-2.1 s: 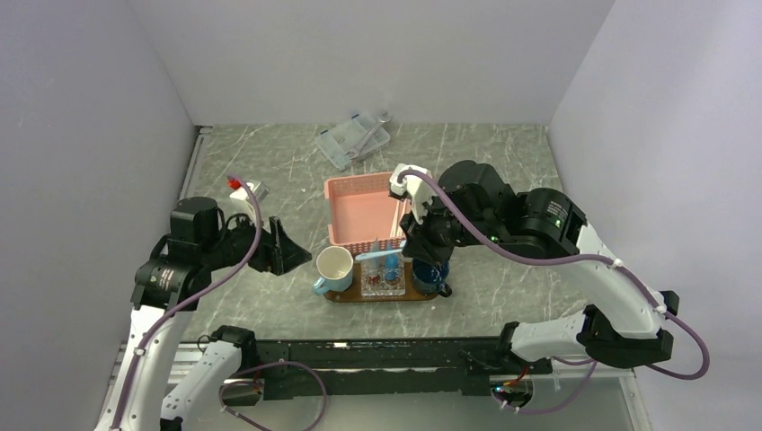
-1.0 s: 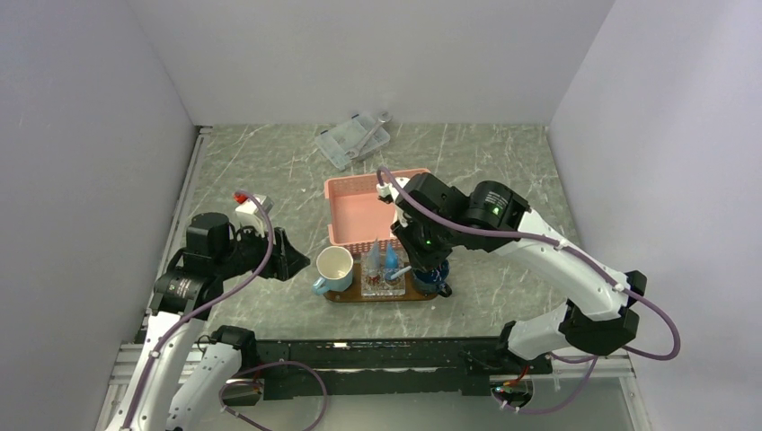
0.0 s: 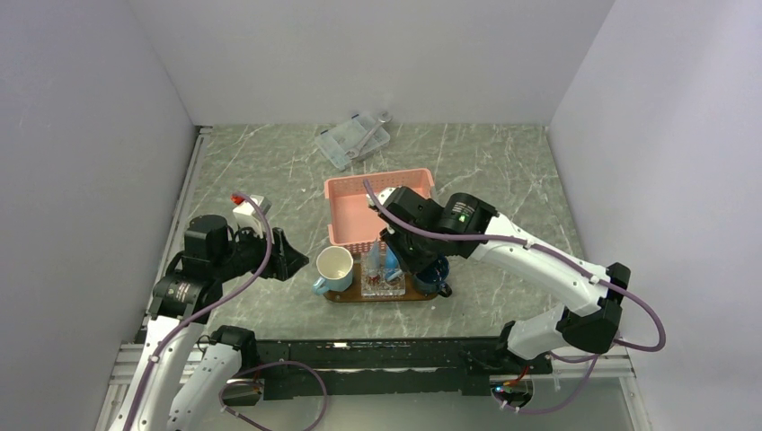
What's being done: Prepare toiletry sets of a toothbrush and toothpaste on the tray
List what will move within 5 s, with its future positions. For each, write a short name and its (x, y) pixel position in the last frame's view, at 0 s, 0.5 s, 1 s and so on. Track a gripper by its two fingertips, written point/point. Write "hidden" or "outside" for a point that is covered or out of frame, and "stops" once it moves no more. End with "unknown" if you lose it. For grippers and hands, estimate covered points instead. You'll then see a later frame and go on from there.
robot's right gripper: (404, 267)/(409, 264) (402, 269)/(407, 266) (399, 272)/(404, 269) (398, 277)/(403, 274) (397, 279)/(402, 276) (395, 279)/(405, 273) (394, 270)/(407, 262) (398, 230)/(418, 222) (398, 202)/(414, 198) (400, 205)/(410, 204) (400, 204)/(410, 203)

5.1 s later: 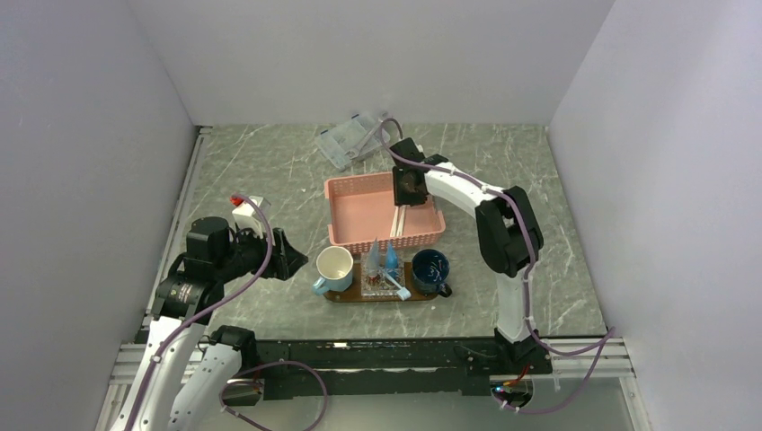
white toothbrush: (404, 212) (404, 212) (404, 212) (404, 212) (404, 205) (409, 177) (407, 174) (394, 207) (378, 248) (363, 277) (358, 278)
robot's left gripper: (282, 251)/(306, 258) (282, 251)/(306, 257) (282, 251)/(306, 257) (281, 251)/(305, 256) (281, 251)/(305, 256) (281, 243)/(305, 249) (289, 223)/(310, 235) (300, 223)/(316, 241) (314, 236)/(323, 257) (321, 246)/(324, 267) (325, 251)/(326, 268)
robot's right gripper: (400, 205)/(410, 204) (399, 206)/(408, 205) (403, 204)/(410, 204) (404, 204)/(405, 204) (405, 188)/(405, 188) (411, 154)/(411, 154) (403, 147)/(403, 147) (384, 191)/(384, 190) (358, 255)/(358, 254) (341, 267)/(341, 267) (333, 266)/(333, 266)

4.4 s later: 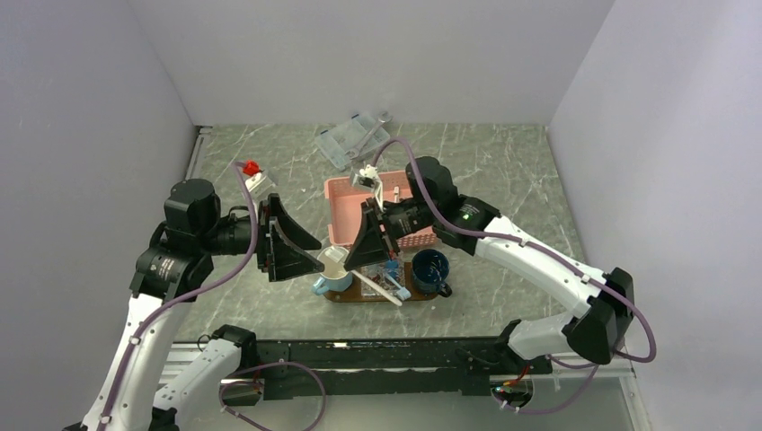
robot's left gripper: (320, 245)/(324, 266) (325, 250)/(326, 268) (325, 255)/(326, 267) (326, 261)/(326, 262) (326, 260)/(326, 262) (333, 266)/(334, 268) (339, 266)/(340, 268) (343, 263)/(345, 264) (344, 260)/(346, 262) (348, 265)/(350, 266) (350, 272)/(352, 273)
robot's right gripper: (344, 266)/(344, 266) (334, 266)/(334, 266) (330, 270)/(330, 270) (330, 271)/(330, 270) (334, 279)/(332, 264) (366, 246)/(376, 225) (390, 217)/(411, 203) (395, 220)/(417, 208) (398, 223)/(419, 210) stops

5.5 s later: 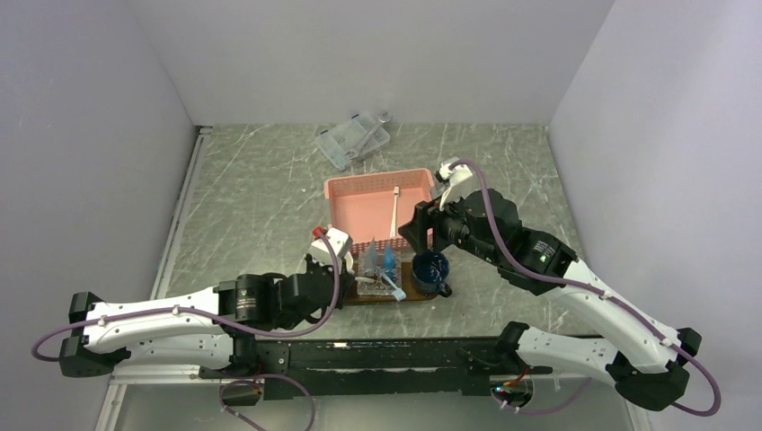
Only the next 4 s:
robot's left gripper: (349, 274)/(352, 275) (353, 276)/(355, 277) (353, 276)/(355, 277) (351, 275)/(359, 278) (346, 275)/(359, 280) (339, 252)/(373, 271) (319, 222)/(356, 241) (275, 204)/(314, 215) (257, 203)/(295, 209)
robot's right gripper: (400, 228)/(421, 216) (400, 229)/(421, 217) (399, 229)/(420, 217) (399, 230)/(420, 218) (398, 230)/(419, 218) (397, 230)/(421, 217) (413, 214)/(442, 203) (443, 192)/(475, 190) (459, 187)/(495, 191)

